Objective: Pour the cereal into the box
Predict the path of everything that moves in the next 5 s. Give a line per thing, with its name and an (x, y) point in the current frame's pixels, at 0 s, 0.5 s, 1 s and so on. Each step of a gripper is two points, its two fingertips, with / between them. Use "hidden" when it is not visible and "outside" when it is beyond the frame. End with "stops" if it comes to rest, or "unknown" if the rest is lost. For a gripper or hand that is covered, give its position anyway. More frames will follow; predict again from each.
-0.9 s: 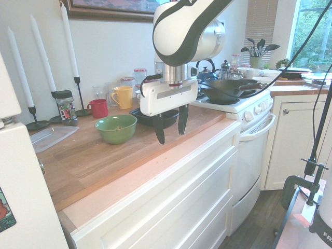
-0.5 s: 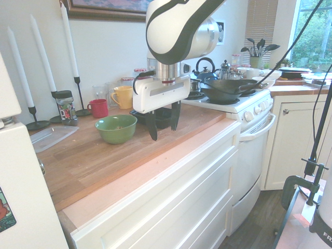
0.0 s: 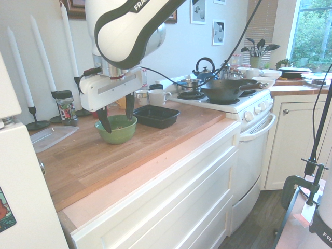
green bowl: (116, 129) (116, 129) (116, 129) (116, 129) (117, 129) (118, 128) (119, 119) (131, 102) (139, 98) (145, 98) (151, 97)
cereal pieces: (118, 130) (118, 130) (118, 130) (118, 130) (118, 130) hidden hidden hidden hidden hidden (163, 116)
robot gripper: (110, 133)/(130, 120) (87, 142)/(106, 129) (90, 144)/(107, 131) (93, 146)/(108, 133) (102, 146)/(111, 134) (104, 142)/(110, 134) (103, 127)/(107, 122) (114, 106)/(119, 103) (123, 98)/(128, 96) (131, 93)/(136, 93) (139, 89)/(143, 90)

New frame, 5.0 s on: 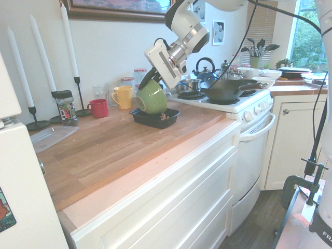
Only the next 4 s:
green bowl: (151, 97) (143, 96) (141, 92) (139, 94) (128, 104) (116, 114) (109, 121) (103, 125) (98, 129)
robot gripper: (139, 89)/(143, 90) (132, 85)/(137, 86) (132, 80)/(136, 81) (129, 84)/(134, 85) (118, 104)/(121, 103) (106, 124)/(108, 121) (96, 135)/(100, 129) (88, 140)/(94, 132) (80, 144)/(89, 135)

